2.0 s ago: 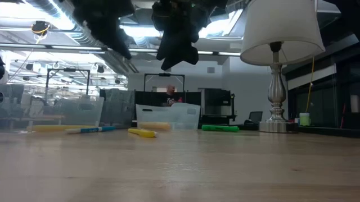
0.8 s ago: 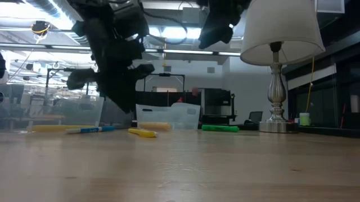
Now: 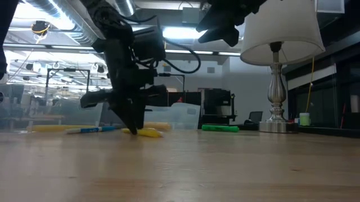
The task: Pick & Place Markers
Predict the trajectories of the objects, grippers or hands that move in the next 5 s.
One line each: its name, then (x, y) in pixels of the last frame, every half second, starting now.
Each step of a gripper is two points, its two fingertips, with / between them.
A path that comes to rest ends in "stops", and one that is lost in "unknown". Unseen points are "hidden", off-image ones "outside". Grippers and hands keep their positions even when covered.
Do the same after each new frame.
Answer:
yellow marker: (142, 132) (137, 132) (127, 132) (133, 107) (135, 86) (136, 56) (136, 21) (114, 20) (90, 29) (66, 51) (57, 78)
robot's left gripper: (140, 132)/(135, 133) (133, 134)/(130, 135) (126, 133)/(124, 133) (132, 108)/(130, 108) (134, 87)/(133, 87) (136, 56)/(136, 56) (137, 23)/(137, 22) (122, 14)/(122, 13) (96, 27)/(97, 26) (72, 53)/(72, 52) (56, 81)/(57, 81)
robot's right gripper: (198, 31)/(199, 41) (197, 33)/(199, 42) (197, 35)/(199, 43) (196, 35)/(199, 44) (196, 35)/(199, 44) (196, 36)/(199, 44) (196, 40)/(199, 47) (195, 41)/(199, 48) (194, 39)/(198, 46) (193, 41)/(197, 48) (193, 42)/(197, 49)

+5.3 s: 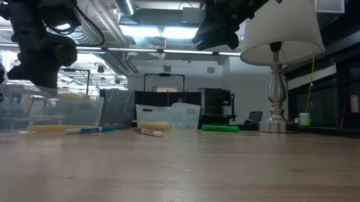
yellow marker: (51, 94) (49, 113) (48, 128) stops
white marker with brown cap: (149, 132) (149, 132) (149, 132) (149, 132) (149, 132) (149, 132) (149, 132) (149, 132) (149, 132) (149, 132) (161, 132)
robot's left gripper: (52, 96)/(53, 95) (52, 96)/(55, 94) (76, 78)/(79, 74) (119, 27)/(119, 22) (133, 36)/(130, 33) (148, 71)/(145, 71) (146, 103)/(142, 104) (147, 113)/(143, 114) (134, 118)/(129, 119) (149, 117)/(145, 118) (149, 130)/(144, 132)
robot's right gripper: (193, 42)/(197, 49) (193, 42)/(197, 49) (192, 41)/(197, 49) (191, 39)/(195, 47) (188, 45)/(193, 53) (182, 25)/(187, 35) outside/(181, 10) outside/(181, 8) (207, 34)/(214, 42) (227, 48)/(233, 53) (228, 49)/(234, 54)

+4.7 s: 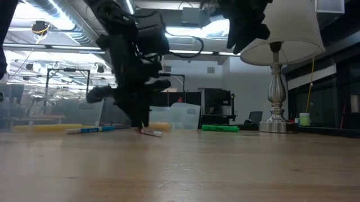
white marker with brown cap: (149, 132) (169, 132) (185, 132) (180, 132) (174, 132) (169, 132) (164, 132) (160, 132) (161, 132) (155, 130) (138, 112)
robot's left gripper: (146, 126)/(141, 127) (148, 129)/(143, 131) (162, 109)/(160, 110) (159, 55)/(159, 55) (145, 36)/(145, 35) (142, 37)/(142, 36) (141, 37)/(142, 36) (142, 37)/(142, 36) (141, 33)/(141, 32) (126, 16)/(127, 14) (119, 3)/(120, 0)
robot's right gripper: (229, 49)/(235, 54) (227, 48)/(233, 53) (228, 64)/(236, 68) (198, 91)/(208, 97) (170, 111)/(180, 114) (170, 113)/(180, 115) (163, 137)/(173, 139) (167, 141)/(174, 141) (169, 141)/(170, 141) (161, 129)/(162, 130) (138, 111)/(140, 112)

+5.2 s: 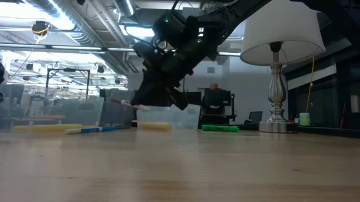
white marker with brown cap: (131, 105) (78, 103) (2, 125) hidden hidden hidden hidden hidden hidden hidden hidden
blue and white marker: (91, 130) (96, 130) (108, 131) (118, 132) (128, 132) (135, 132) (138, 132) (142, 133) (146, 133) (143, 133) (142, 133)
robot's left gripper: outside outside outside outside (59, 11)/(50, 1) outside outside outside outside stops
robot's right gripper: (134, 104)/(135, 105) (126, 75)/(127, 76) (124, 50)/(124, 50) (134, 63)/(134, 64) (160, 79)/(160, 80) (169, 80)/(169, 81) (179, 79)/(179, 79) (175, 68)/(176, 70) (175, 69)/(177, 70) (174, 71)/(176, 72) (172, 69)/(174, 70)

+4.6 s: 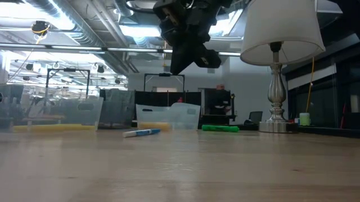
white marker with brown cap: hidden hidden hidden hidden hidden hidden hidden hidden (79, 60) (94, 65) (98, 75)
robot's left gripper: outside outside outside outside outside outside outside (55, 43)/(54, 43) (92, 53)/(93, 53) (116, 61)/(116, 60) (118, 71)/(118, 71)
robot's right gripper: (174, 71)/(176, 72) (171, 68)/(173, 70) (170, 69)/(172, 70) (169, 68)/(170, 70) (172, 69)/(173, 71) (180, 71)/(181, 72) (191, 79)/(192, 80) (192, 85)/(193, 86) (188, 67)/(189, 68) (209, 61)/(209, 62) (206, 54)/(207, 56)

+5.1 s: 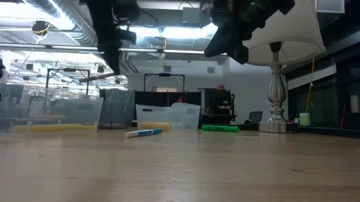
white marker with brown cap: (98, 77) (102, 86) (101, 96) (101, 103) (107, 117) (110, 126) stops
robot's left gripper: (118, 74)/(118, 74) (118, 86)/(118, 86) (117, 97)/(117, 98) (114, 104)/(114, 104) (112, 103)/(111, 104) (122, 87)/(122, 88) (130, 57)/(132, 55) (142, 42)/(145, 39) (145, 41)/(148, 37) stops
robot's right gripper: (206, 54)/(207, 56) (206, 57)/(206, 58) (206, 57)/(206, 58) (206, 58)/(206, 59) (205, 58)/(206, 59) (206, 58)/(206, 59) (206, 58)/(206, 59) (208, 84)/(208, 85) (208, 105)/(210, 104) (212, 105)/(217, 102) (217, 108)/(222, 105)

